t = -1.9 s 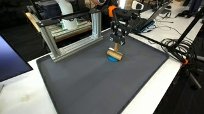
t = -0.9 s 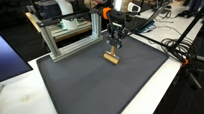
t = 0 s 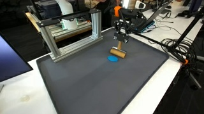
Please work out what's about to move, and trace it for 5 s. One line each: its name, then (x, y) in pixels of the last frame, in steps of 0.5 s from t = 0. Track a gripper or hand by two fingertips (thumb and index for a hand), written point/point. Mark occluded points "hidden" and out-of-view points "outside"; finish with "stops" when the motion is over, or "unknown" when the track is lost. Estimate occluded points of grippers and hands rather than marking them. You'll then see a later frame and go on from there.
wooden roller: (118, 51) (116, 54) (114, 56) (114, 55) (115, 55) stops
gripper: (124, 39)/(119, 37) (121, 41)/(115, 39) (119, 43)/(113, 41) stops

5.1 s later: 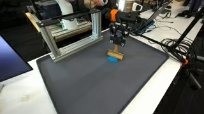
wooden roller: (116, 54) (115, 54) (115, 54) (113, 57) (105, 67) (102, 71) (103, 66) (109, 59) (111, 57) stops
human hand on the left: (102, 2)/(101, 5) (100, 3)/(99, 7) (98, 4)/(98, 8) (97, 4)/(96, 8) (97, 4)/(96, 8) (100, 1)/(98, 3) outside outside outside outside outside
gripper: (121, 42)/(114, 41) (120, 43)/(114, 41) (120, 43)/(114, 41) (120, 44)/(113, 42) (110, 53)/(104, 51) (108, 57)/(101, 54) (109, 53)/(103, 50) (115, 46)/(109, 43) (115, 45)/(110, 42) (116, 45)/(110, 42) (117, 44)/(111, 41)

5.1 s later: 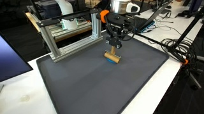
wooden roller: (112, 56) (112, 56) (113, 55) (116, 53) (115, 54) (114, 54) (114, 55) (113, 55) (113, 55) (111, 58) (107, 61)
gripper: (117, 44)/(111, 41) (116, 45)/(110, 42) (119, 43)/(113, 41) (121, 42)/(115, 40) (119, 44)/(113, 41) (119, 44)/(113, 41) (119, 44)/(113, 41) (119, 44)/(113, 41) (118, 44)/(113, 41) (118, 44)/(112, 42) (112, 49)/(107, 46)

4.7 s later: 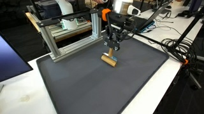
wooden roller: (109, 59) (106, 62) (102, 61) (101, 49) (96, 41) (92, 31) (91, 26) (91, 26) (89, 25) stops
human hand on the left: (104, 1)/(101, 3) outside outside outside (100, 0)/(97, 2) stops
human hand on the right: outside outside outside (118, 8)/(119, 10) (120, 9)/(120, 11) (122, 9)/(122, 11) (124, 9)/(124, 11) stops
gripper: (115, 46)/(109, 44) (111, 50)/(106, 47) (108, 49)/(102, 46) (100, 33)/(97, 30) (92, 24)/(92, 21) (89, 18)/(92, 15) (87, 12)/(92, 10) (87, 12)/(91, 10) (84, 11)/(89, 10) (82, 10)/(88, 9) (81, 9)/(90, 7)

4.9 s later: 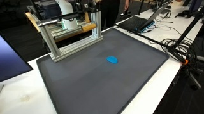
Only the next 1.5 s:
gripper: (81, 9)/(90, 7) (81, 7)/(90, 5) (79, 1)/(88, 1) outside

